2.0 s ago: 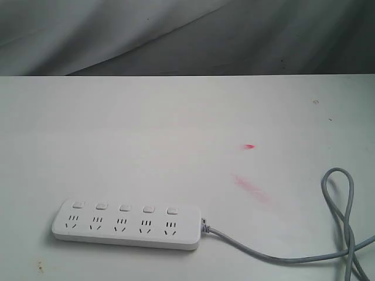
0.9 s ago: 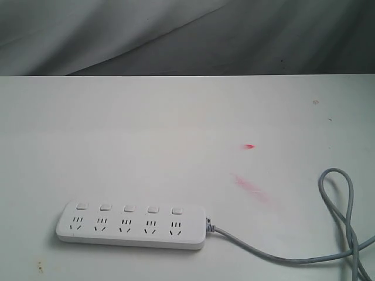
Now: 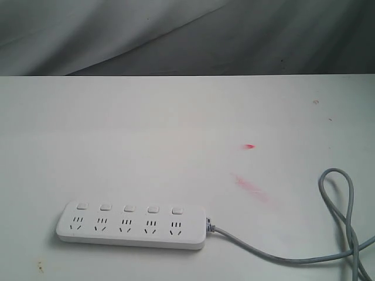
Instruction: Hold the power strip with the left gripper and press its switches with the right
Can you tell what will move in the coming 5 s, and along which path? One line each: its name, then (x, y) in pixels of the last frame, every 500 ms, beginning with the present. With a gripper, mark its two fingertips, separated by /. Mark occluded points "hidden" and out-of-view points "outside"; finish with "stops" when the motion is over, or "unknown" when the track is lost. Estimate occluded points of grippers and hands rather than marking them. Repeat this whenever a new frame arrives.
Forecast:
robot's left gripper: outside outside outside (13, 141)/(12, 184) (41, 166)/(19, 211) (82, 183)/(48, 230) (85, 205)/(54, 254) (85, 204)/(64, 242) stops

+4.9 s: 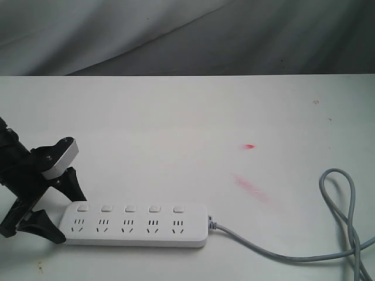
robot's right gripper: outside outside outside outside (315, 23)/(316, 23) (165, 155)/(181, 130) (103, 177)/(114, 146) (81, 187)/(97, 152) (85, 190)/(102, 157) (80, 201)/(98, 167) (72, 209)/(88, 174)

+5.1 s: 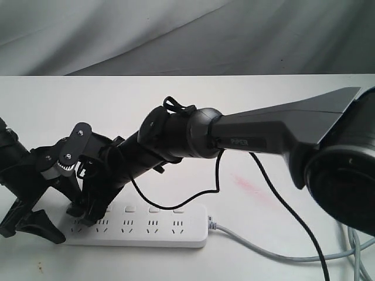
robot's right gripper: (70, 212)/(86, 176) (71, 203)/(87, 166) (77, 204)/(91, 168) (80, 205)/(93, 169) (83, 211)/(94, 174) (83, 213)/(94, 175) (82, 208)/(97, 172) (84, 210)/(98, 174) (88, 184)/(103, 150) (103, 196)/(114, 161) (104, 204)/(115, 170)

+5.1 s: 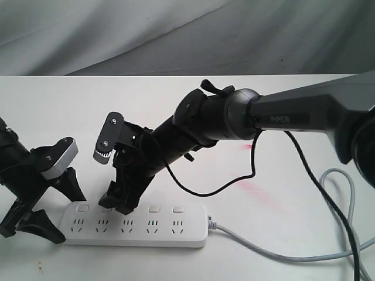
robot's right gripper: (102, 205)/(113, 170) (101, 204)/(112, 168) (103, 207)/(114, 171) (104, 208)/(115, 172) (104, 209)/(116, 172) (102, 211)/(112, 174) (98, 198)/(108, 158) (118, 209)/(127, 171) (122, 209)/(132, 172) (126, 210)/(135, 173) (132, 211)/(140, 174)

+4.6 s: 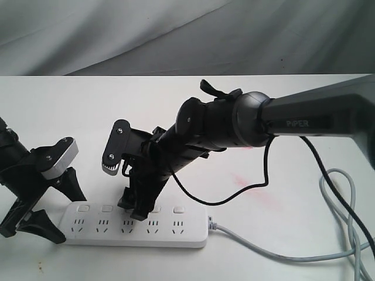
robot's right gripper: (126, 209)/(137, 172) (131, 210)/(140, 172) (147, 182)/(157, 149) (150, 204)/(159, 171) (149, 208)/(159, 175) (155, 210)/(163, 176) (156, 212)/(164, 178) (155, 214)/(163, 178) (146, 190)/(156, 153) (162, 189)/(171, 156) (173, 201)/(184, 168)

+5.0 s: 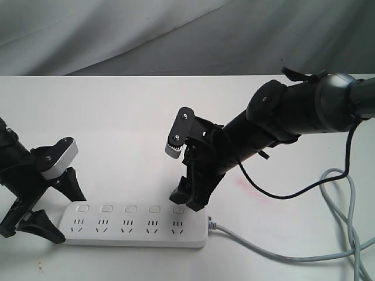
robot's right gripper: (173, 201)/(184, 168) (173, 201)/(184, 168) (172, 209)/(184, 177) (176, 210)/(188, 178) (174, 204)/(187, 173) (207, 42)/(241, 27) outside outside outside outside outside

